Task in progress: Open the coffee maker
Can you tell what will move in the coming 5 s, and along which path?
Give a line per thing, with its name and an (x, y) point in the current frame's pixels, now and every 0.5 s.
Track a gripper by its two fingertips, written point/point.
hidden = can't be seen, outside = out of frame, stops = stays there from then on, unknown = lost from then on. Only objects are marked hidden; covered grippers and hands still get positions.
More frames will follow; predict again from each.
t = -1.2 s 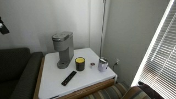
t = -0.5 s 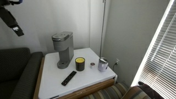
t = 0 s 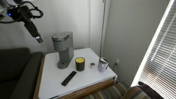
gray coffee maker lid: (61, 37) (61, 37) (61, 37) (61, 37) (61, 37) (61, 37) (61, 36) (61, 33) (61, 31) stops
gripper: (42, 41)/(39, 36) (51, 49)/(50, 44) (53, 48)/(53, 46) (52, 46)/(52, 46) (53, 44)/(53, 44) (56, 43)/(56, 43) (57, 38)/(57, 38) (57, 30)/(57, 30) (57, 24)/(57, 24) (56, 20)/(56, 20) (55, 18)/(55, 18)

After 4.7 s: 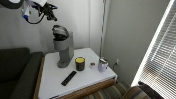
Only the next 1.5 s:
gripper: (56, 20)/(56, 20) (54, 15)/(54, 13) (52, 12)/(51, 10) (38, 5)/(38, 5)

